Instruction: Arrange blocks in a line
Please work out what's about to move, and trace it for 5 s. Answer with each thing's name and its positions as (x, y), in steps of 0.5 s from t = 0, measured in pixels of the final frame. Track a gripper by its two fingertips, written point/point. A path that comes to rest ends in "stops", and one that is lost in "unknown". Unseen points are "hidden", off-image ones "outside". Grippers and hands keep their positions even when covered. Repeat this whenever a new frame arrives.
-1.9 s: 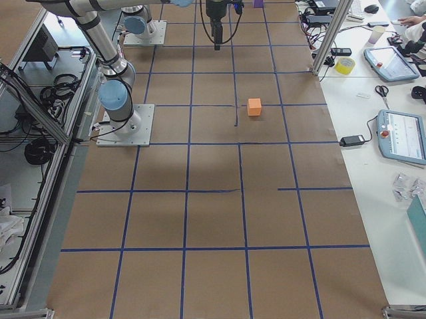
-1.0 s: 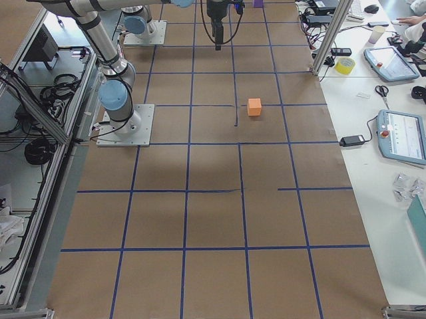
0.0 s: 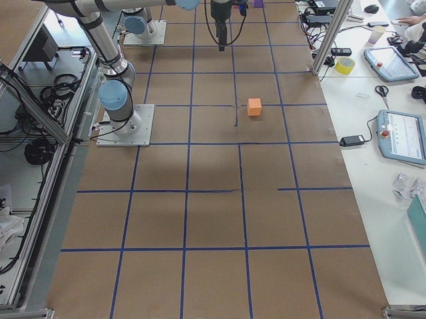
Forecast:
orange block: (254, 107) (254, 107) (254, 107) (254, 107) (254, 107) (254, 107) (254, 107) (254, 107) (254, 107) (254, 104) (255, 84)
robot's right gripper: (220, 38)/(222, 50) (222, 40)/(224, 53) (234, 50)/(237, 62) (249, 63)/(253, 75) (261, 79)/(264, 91) (260, 91)/(262, 104) (258, 94)/(258, 107) (257, 96)/(257, 109) (253, 99)/(253, 111) (253, 101)/(253, 110) (262, 79)/(262, 87)

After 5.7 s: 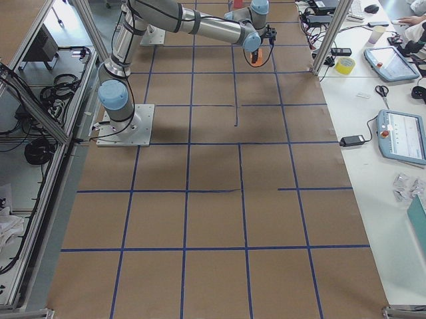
orange block: (256, 58) (254, 60) (252, 62) stops
robot's left gripper: outside outside outside outside outside outside (252, 19)/(256, 26) (254, 42)/(260, 50) (250, 53)/(257, 62) (248, 59)/(254, 68) (248, 62)/(252, 69)
robot's right gripper: (255, 56)/(255, 64) (248, 56)/(248, 63) (247, 58)/(247, 66) (248, 53)/(248, 64) (251, 41)/(252, 53) (242, 39)/(247, 49) (236, 37)/(240, 49) (231, 42)/(235, 54) (229, 43)/(233, 55) (226, 39)/(229, 52) (225, 37)/(227, 50)

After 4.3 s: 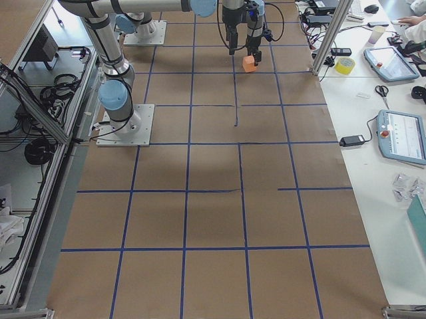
orange block: (250, 64) (250, 64) (250, 63) (252, 46) (254, 29) hidden hidden hidden hidden hidden hidden
robot's left gripper: (249, 57)/(255, 65) (248, 60)/(253, 69) (249, 62)/(252, 68) (254, 51)/(257, 57) (256, 31)/(258, 36) (253, 17)/(254, 22) (248, 5)/(250, 9) outside/(250, 1) outside outside outside/(251, 0)

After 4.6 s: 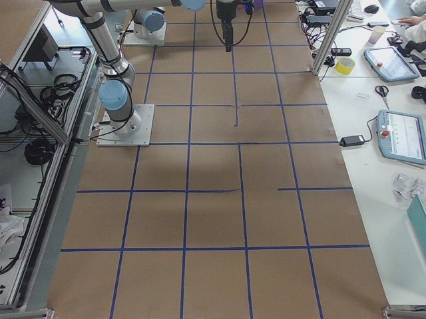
robot's left gripper: outside outside/(251, 1) outside/(251, 1) outside outside/(249, 2) (248, 1)/(249, 5) stops

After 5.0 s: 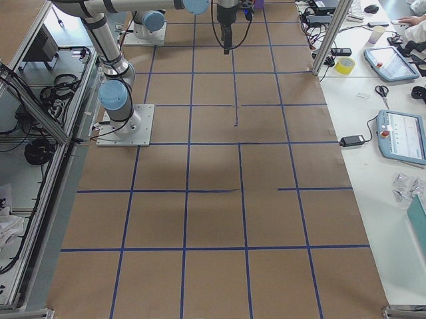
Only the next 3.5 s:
robot's left gripper: (249, 3)/(249, 7) (249, 1)/(249, 7) outside outside outside outside outside outside

